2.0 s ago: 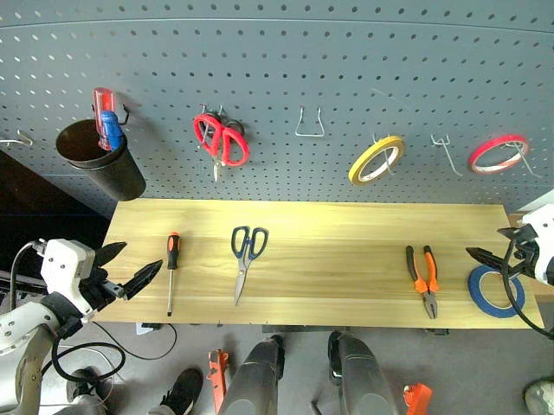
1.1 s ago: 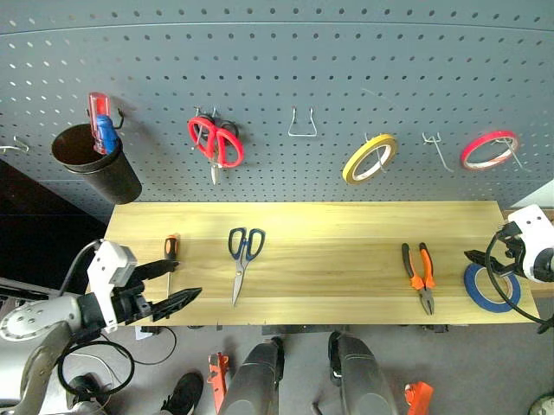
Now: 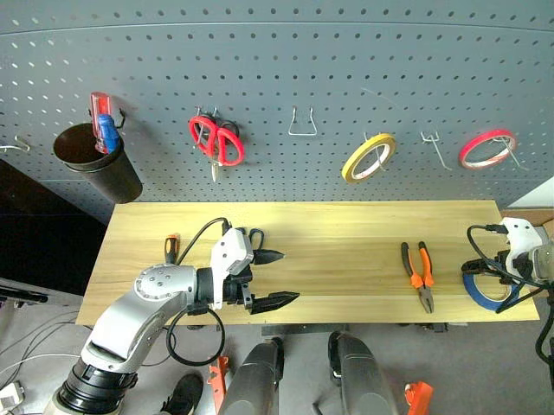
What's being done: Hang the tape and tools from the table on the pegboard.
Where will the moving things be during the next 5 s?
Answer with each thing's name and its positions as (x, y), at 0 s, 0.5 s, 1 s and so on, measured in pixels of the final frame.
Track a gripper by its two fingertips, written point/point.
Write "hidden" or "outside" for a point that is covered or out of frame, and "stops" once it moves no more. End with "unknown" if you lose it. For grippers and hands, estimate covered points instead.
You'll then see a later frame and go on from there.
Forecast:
blue tape roll: (490, 284) (490, 284) (487, 283) (478, 266) (465, 224) (434, 176) (419, 161) (416, 163) (410, 162) (414, 162) (419, 164)
orange and black screwdriver: (171, 270) (171, 270) (171, 270) (171, 270) hidden hidden hidden hidden (163, 278) (165, 277) (169, 274)
left gripper: (285, 255)/(300, 294) (278, 252)/(293, 291) (270, 249)/(285, 288) (269, 228)/(287, 266) (274, 191)/(297, 227) (273, 193)/(296, 228) (270, 192)/(294, 226) (272, 212)/(294, 247) (271, 240)/(290, 277) (269, 238)/(288, 275) (265, 234)/(284, 271)
right gripper: (461, 267)/(496, 257) (447, 278)/(480, 270) (448, 276)/(473, 270) (453, 266)/(467, 260) (444, 244)/(455, 235) (409, 199)/(421, 189) (390, 191)/(407, 182) (394, 240)/(427, 228) (401, 270)/(431, 261) (403, 277)/(428, 267) (421, 278)/(438, 269)

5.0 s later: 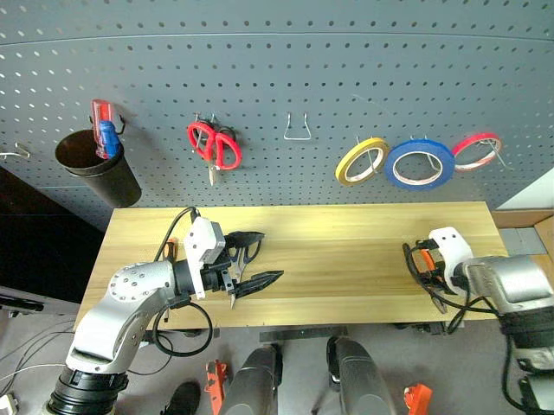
blue tape roll: (419, 164) (413, 162) hidden (419, 162) (412, 166) (405, 173) (402, 177) (402, 179) (405, 180) stops
orange and black pliers: (428, 276) (345, 134) (290, 48) (288, 71) (289, 98) (293, 123) (295, 129) (297, 132) (301, 132) stops
blue-handled scissors: (241, 263) (237, 264) (242, 262) (241, 264) (240, 268) (240, 273) (240, 274) (241, 274) (244, 273) (244, 273) (242, 250)
left gripper: (265, 234)/(284, 271) (252, 188)/(278, 217) (211, 170)/(255, 192) (216, 174)/(261, 198) (216, 172)/(261, 196) (216, 170)/(260, 194) (221, 240)/(258, 250) (224, 283)/(252, 285) (225, 285)/(249, 287) (231, 283)/(250, 284) (233, 265)/(243, 267)
right gripper: (421, 278)/(438, 269) (331, 163)/(357, 147) (272, 73)/(305, 52) (274, 94)/(306, 73) (269, 114)/(305, 86) (266, 137)/(304, 102) (292, 229)/(312, 192) (306, 284)/(316, 246) (306, 284)/(317, 246) (309, 284)/(320, 247) (309, 276)/(320, 239)

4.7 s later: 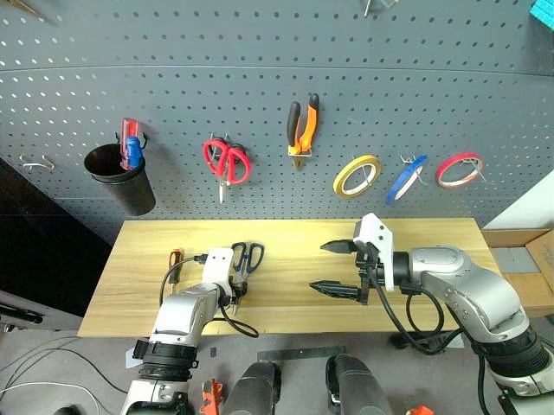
blue-handled scissors: (244, 273) (241, 235) (238, 197) (227, 166) (225, 172) (224, 178) (222, 181) (222, 178) (224, 177) (220, 176) (219, 176)
orange and black screwdriver: (175, 283) hidden hidden hidden hidden hidden (172, 284) (172, 284) (172, 284) (170, 284) (167, 267)
left gripper: (236, 284)/(247, 284) (230, 253)/(241, 255) (224, 222)/(236, 225) (213, 196)/(226, 201) (213, 201)/(226, 205) (214, 206)/(225, 209) (191, 222)/(215, 222) (155, 255)/(194, 253) (156, 272)/(186, 272) (161, 270)/(187, 271) (161, 258)/(180, 260)
right gripper: (309, 284)/(320, 247) (308, 271)/(321, 233) (308, 257)/(321, 219) (307, 249)/(321, 211) (304, 250)/(318, 212) (301, 250)/(315, 214) (298, 245)/(312, 209) (279, 255)/(294, 216) (253, 284)/(267, 241) (249, 284)/(264, 241) (246, 281)/(259, 233)

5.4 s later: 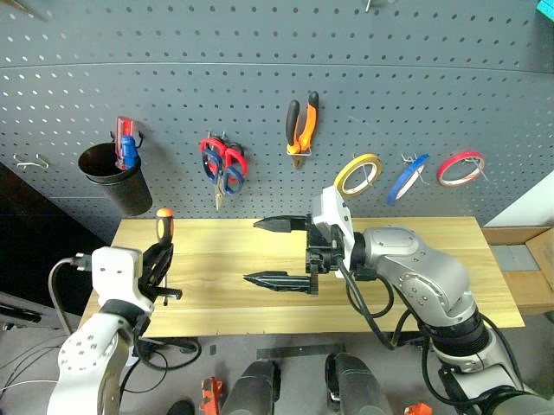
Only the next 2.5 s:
orange and black screwdriver: (165, 249) (122, 118) (55, 65) (70, 92) (97, 134) (109, 151)
left gripper: (161, 243)/(172, 245) (114, 122)/(134, 124) (39, 62)/(64, 63) (60, 80)/(93, 82) (98, 109)/(137, 115) (132, 154)/(171, 163)
right gripper: (242, 277)/(253, 225) (225, 226)/(245, 170) (220, 181)/(248, 135) (229, 201)/(253, 153) (242, 228)/(260, 175) (277, 239)/(290, 195)

